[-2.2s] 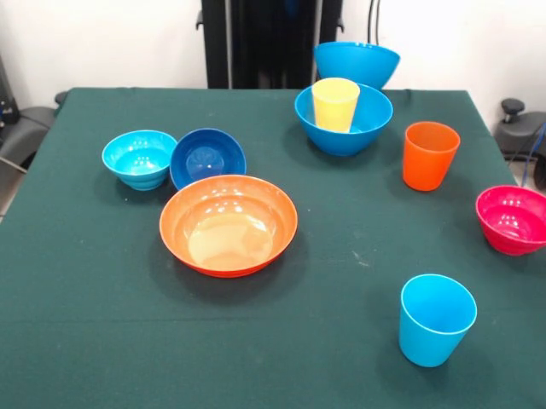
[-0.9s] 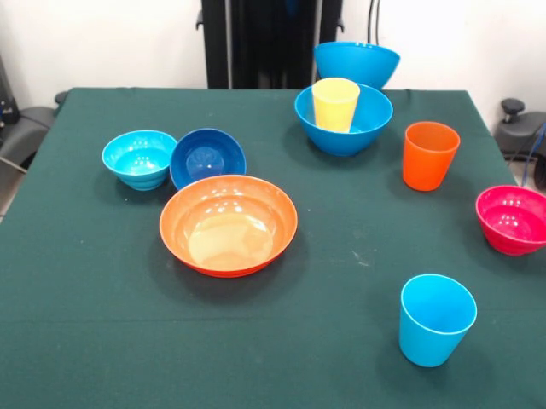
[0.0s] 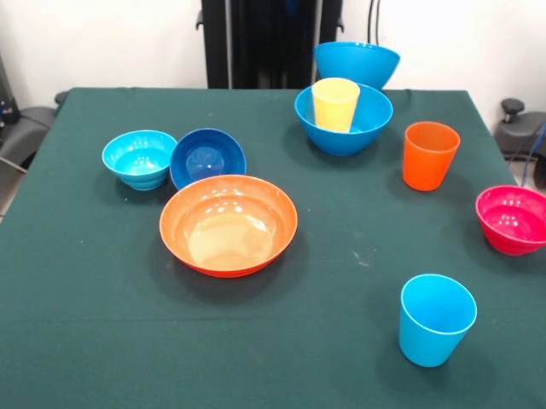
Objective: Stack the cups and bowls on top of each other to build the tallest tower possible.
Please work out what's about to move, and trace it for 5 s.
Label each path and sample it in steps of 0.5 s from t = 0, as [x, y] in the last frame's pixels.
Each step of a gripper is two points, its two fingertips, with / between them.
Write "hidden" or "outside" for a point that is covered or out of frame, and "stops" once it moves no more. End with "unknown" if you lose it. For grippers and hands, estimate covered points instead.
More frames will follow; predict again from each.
translucent blue bowl: hidden hidden hidden hidden hidden hidden hidden [544, 251] [544, 253] [544, 241] [544, 212]
pink bowl: [518, 220] [518, 220] [518, 220] [518, 220] [518, 220] [515, 218] [502, 211] [487, 204] stops
gripper: outside outside outside outside outside outside outside [516, 245]/[516, 245] [510, 247]/[510, 247] [525, 245]/[525, 245] [530, 206]/[530, 206]

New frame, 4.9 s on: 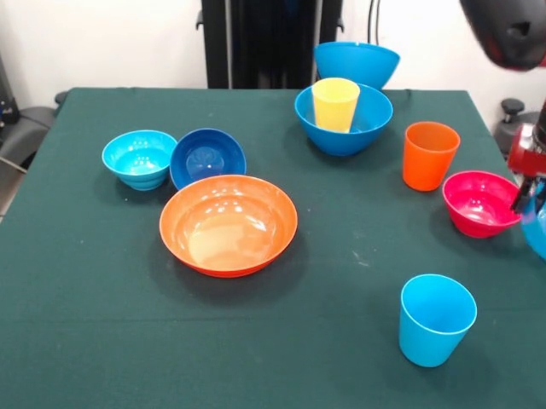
translucent blue bowl: [544, 220] [544, 185] [539, 184] [476, 195] [428, 201] [424, 205] [408, 206] [357, 209] [318, 212] [307, 211] [326, 208]
gripper: [527, 212]/[527, 212] outside [516, 182]/[516, 182] [415, 187]/[415, 187] [378, 195]/[378, 195] [378, 200]/[378, 200] [358, 201]/[358, 201] [309, 206]/[309, 206] [263, 210]/[263, 210] [263, 209]/[263, 209] [284, 207]/[284, 207]

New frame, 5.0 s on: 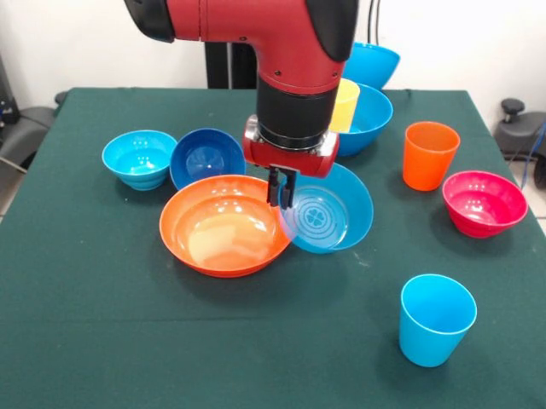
translucent blue bowl: [326, 208] [327, 199] [299, 185] [261, 175] [263, 185] [277, 197] [286, 202] [286, 202] [291, 205] [293, 209] [293, 210]
wide orange bowl: [229, 226] [229, 226] [229, 226] [229, 226] [229, 225] [238, 220] [256, 222] [257, 221] [265, 219] [276, 219] [276, 219]
gripper: [285, 207]/[285, 207] [286, 199]/[286, 199] [248, 182]/[248, 182] [221, 175]/[221, 175] [223, 185]/[223, 185] [239, 197]/[239, 197] [248, 201]/[248, 201] [248, 201]/[248, 201] [254, 204]/[254, 204] [258, 209]/[258, 209] [257, 210]/[257, 210]

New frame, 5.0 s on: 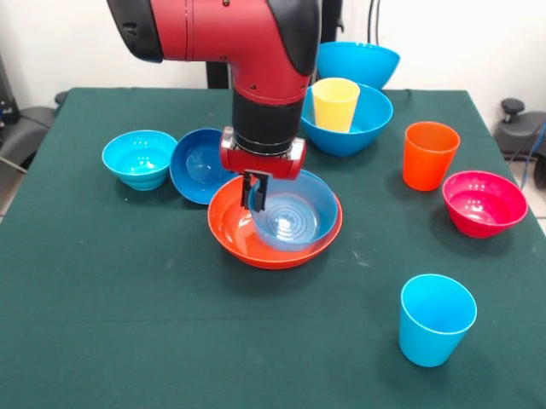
translucent blue bowl: [293, 210] [293, 210] [293, 210] [293, 210] [293, 210] [293, 211] [287, 214] stops
gripper: [257, 210]/[257, 210] [255, 213]/[255, 213] [255, 214]/[255, 214] [255, 214]/[255, 214] [255, 214]/[255, 214] [255, 214]/[255, 214] [274, 218]/[245, 213] [277, 219]/[249, 214] [278, 219]/[249, 214] [277, 218]/[249, 213] [270, 201]/[240, 196]

